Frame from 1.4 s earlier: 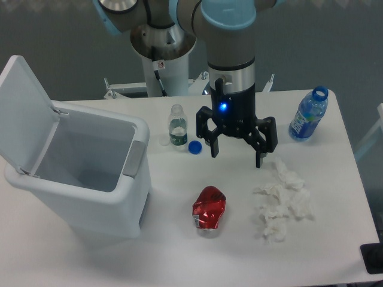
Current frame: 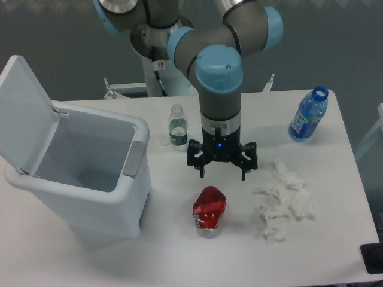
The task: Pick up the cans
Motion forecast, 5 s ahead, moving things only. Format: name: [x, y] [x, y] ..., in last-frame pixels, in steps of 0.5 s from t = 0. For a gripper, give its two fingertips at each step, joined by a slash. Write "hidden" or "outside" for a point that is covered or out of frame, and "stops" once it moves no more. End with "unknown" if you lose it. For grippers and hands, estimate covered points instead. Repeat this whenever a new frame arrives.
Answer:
crushed red can: [209, 209] [209, 209] [209, 209] [209, 209] [209, 209] [209, 209] [209, 209] [209, 209] [210, 209] [214, 209] [219, 207]
gripper: [240, 177]/[203, 174] [247, 192]/[211, 196] [243, 203]/[208, 209] [236, 211]/[202, 215] [231, 221]/[198, 222] [228, 225]/[195, 222] [224, 227]/[192, 224] [223, 226]/[191, 223] [224, 225]/[192, 223] [223, 226]/[198, 223] [221, 225]/[201, 223]

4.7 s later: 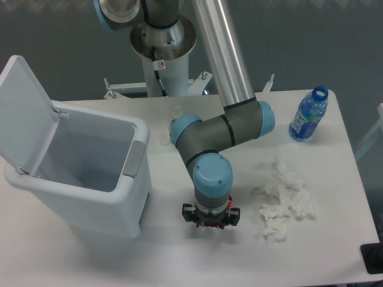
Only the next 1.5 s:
crushed red can: [216, 209] [221, 207] [226, 204] [228, 197]
gripper: [222, 226]/[200, 223] [221, 225]/[202, 223] [226, 224]/[206, 219] [228, 216]/[208, 208]

